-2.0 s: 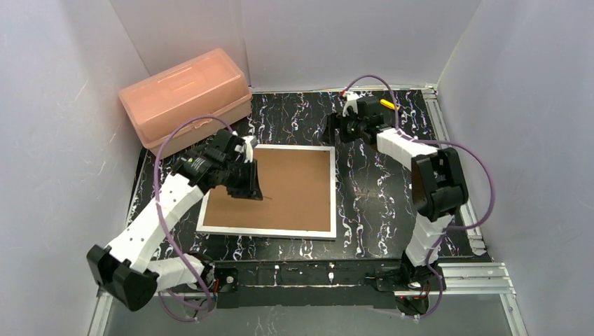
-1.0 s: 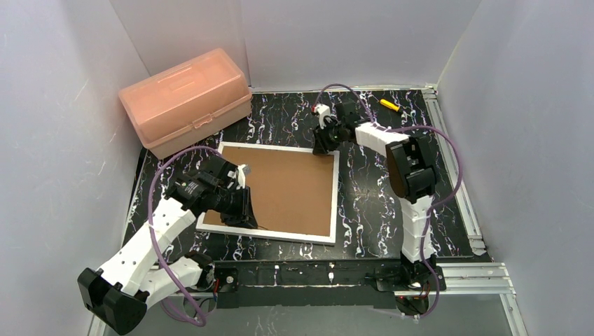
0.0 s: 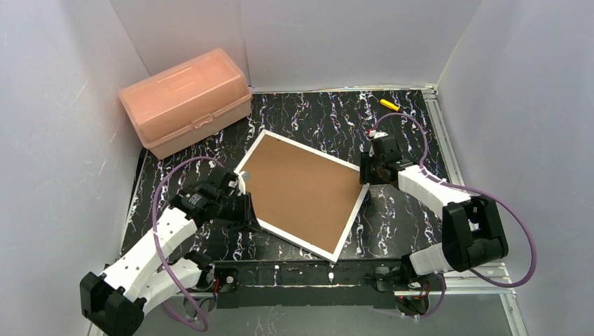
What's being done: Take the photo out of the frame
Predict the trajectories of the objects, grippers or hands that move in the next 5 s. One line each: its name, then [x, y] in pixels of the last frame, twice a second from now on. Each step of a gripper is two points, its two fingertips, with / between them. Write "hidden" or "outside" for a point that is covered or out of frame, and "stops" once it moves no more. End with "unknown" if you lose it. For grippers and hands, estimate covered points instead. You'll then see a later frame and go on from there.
white picture frame with brown backing: [299, 191] [299, 191] [299, 191] [303, 193] [314, 181] [319, 165] [319, 162] [319, 162] [317, 162] [306, 167] [296, 171]
thin screwdriver: [256, 229] [242, 233] [245, 228] [243, 213] [260, 173] [270, 157] [254, 160] [249, 164] [249, 179] [246, 188] [244, 190]
robot's left gripper: [260, 230]/[262, 230] [249, 238]/[250, 237] [250, 232]/[252, 231] [241, 215]/[243, 214] [258, 177]/[260, 176] [275, 151]/[277, 150] [257, 158]/[258, 158] [250, 169]/[252, 168] [254, 185]/[256, 184] [250, 194]/[252, 193] [239, 191]/[241, 190]
robot's right gripper: [360, 179]/[374, 179] [333, 158]/[351, 156] [329, 160]/[342, 157] [330, 167]/[346, 165] [348, 179]/[368, 180] [341, 189]/[361, 193] [361, 160]/[383, 169] [360, 150]/[379, 161] [352, 149]/[369, 158] [336, 154]/[355, 160] [325, 155]/[344, 159]

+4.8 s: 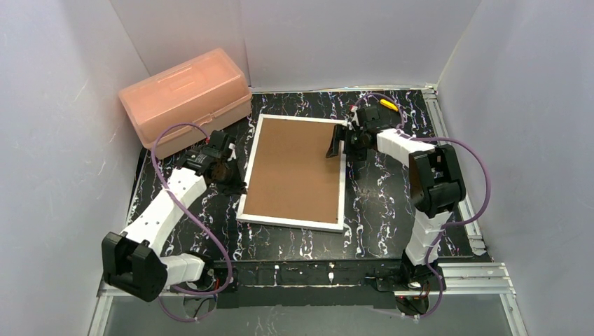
thin screwdriver: [243, 191] [247, 188] [287, 187] [298, 194] [308, 202] [313, 208] [314, 212] [305, 218] [307, 220] [310, 220] [314, 217]
robot's left gripper: [244, 192]/[246, 192] [247, 187]/[249, 186] [288, 189]/[289, 189] [307, 201]/[309, 201] [312, 209]/[314, 209] [313, 214]/[315, 213] [316, 215]/[318, 214] [304, 222]/[305, 222] [306, 216]/[306, 217] [311, 222]/[312, 224] [311, 220]/[312, 222]
robot's right gripper: [327, 155]/[346, 159] [332, 148]/[352, 152] [344, 162]/[360, 166] [344, 188]/[353, 191] [337, 194]/[344, 197] [336, 203]/[342, 205] [335, 211]/[341, 213] stops

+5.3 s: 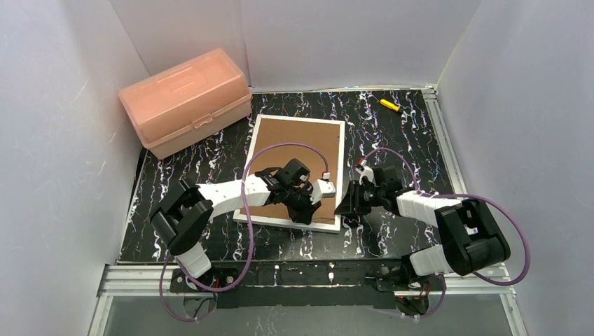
white picture frame with brown backing: [293, 171] [293, 171] [293, 171] [293, 171] [293, 172] [292, 173] [290, 176] [289, 178] stops
thin screwdriver: [314, 217] [316, 216] [318, 214] [320, 214] [322, 215] [325, 216] [327, 217] [330, 216] [333, 215] [331, 219] [314, 201]
robot's left gripper: [312, 223]/[312, 224] [314, 222]/[315, 223] [317, 221]/[317, 222] [319, 222]/[320, 222] [322, 222]/[323, 223] [325, 224]/[327, 224] [329, 224]/[331, 224] [334, 222]/[336, 222] [337, 221]/[339, 221] [332, 224]/[333, 225] [300, 204]/[302, 205]

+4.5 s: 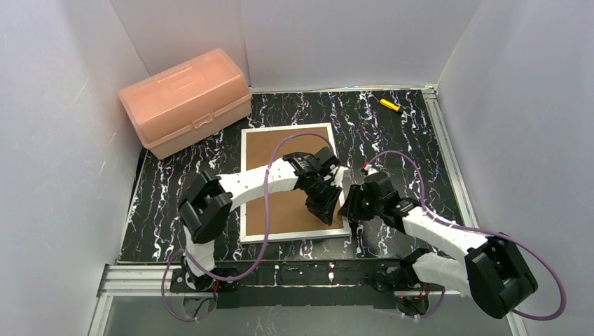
white picture frame with brown backing: [291, 182] [288, 183] [285, 184] [285, 184] [285, 184] [285, 184] [285, 184] [285, 184] [285, 184] [280, 188] [280, 188]
thin screwdriver: [330, 219] [312, 200] [294, 181] [298, 155] [301, 147] [303, 140] [303, 143] [303, 146] [305, 145] [305, 147] [299, 149]
robot's left gripper: [330, 225]/[332, 225] [299, 204]/[301, 204] [294, 186]/[296, 186] [299, 159]/[301, 160] [305, 151]/[306, 151] [304, 143]/[305, 143] [304, 147]/[306, 146] [305, 150]/[306, 150] [307, 148]/[309, 148] [306, 151]/[308, 151] [300, 155]/[301, 155]
robot's right gripper: [339, 211]/[347, 213] [334, 205]/[349, 207] [328, 211]/[338, 212] [337, 166]/[351, 170] [339, 146]/[346, 151] [337, 148]/[342, 152] [337, 149]/[342, 152] [331, 147]/[336, 150] [329, 145]/[332, 148] [322, 148]/[325, 150] [322, 148]/[325, 150]

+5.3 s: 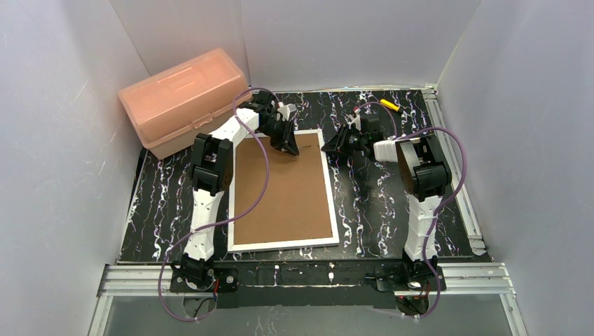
thin screwdriver: [298, 149] [301, 149] [304, 149] [305, 150] [305, 150] [301, 150] [297, 150] [297, 158] [296, 169] [294, 179] [292, 184]
robot's left gripper: [299, 155]/[300, 154] [302, 153]/[303, 152] [304, 155]/[305, 155] [305, 155]/[306, 155] [306, 156]/[307, 155] [303, 158]/[304, 157] [297, 153]/[298, 153] [295, 166]/[296, 166] stops
robot's right gripper: [322, 148]/[325, 150] [322, 148]/[325, 150] [322, 148]/[325, 150] [322, 149]/[325, 150] [322, 149]/[324, 150] [320, 150]/[324, 152] [312, 143]/[324, 148] [310, 140]/[326, 145] [296, 157]/[311, 157] [298, 168]/[310, 168] [300, 170]/[313, 170]

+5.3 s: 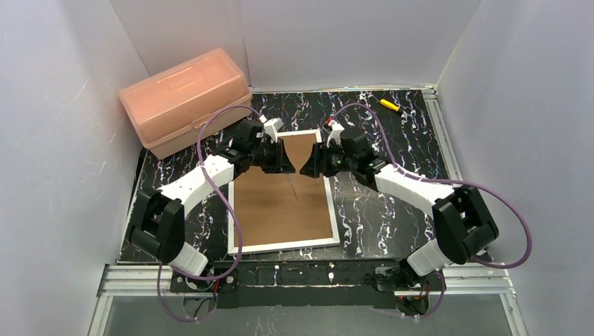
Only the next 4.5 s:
thin screwdriver: [291, 185] [292, 176] [293, 174] [288, 176] [283, 177] [282, 177] [282, 177] [285, 174] [292, 163] [298, 152]
robot's left gripper: [295, 170]/[296, 170] [296, 164]/[297, 163] [295, 163]/[297, 163] [269, 162]/[287, 155] [275, 167]/[287, 159] [282, 173]/[289, 166] [283, 174]/[286, 172] [281, 175]/[282, 175] [286, 163]/[286, 162] [297, 146]/[298, 146]
robot's right gripper: [300, 171]/[312, 168] [287, 188]/[297, 179] [293, 184]/[293, 183] [302, 177]/[302, 177] [290, 185]/[290, 185] [291, 180]/[291, 179] [291, 179]/[291, 179] [291, 181]/[303, 162] [326, 146]/[342, 143] [326, 147]/[331, 150]

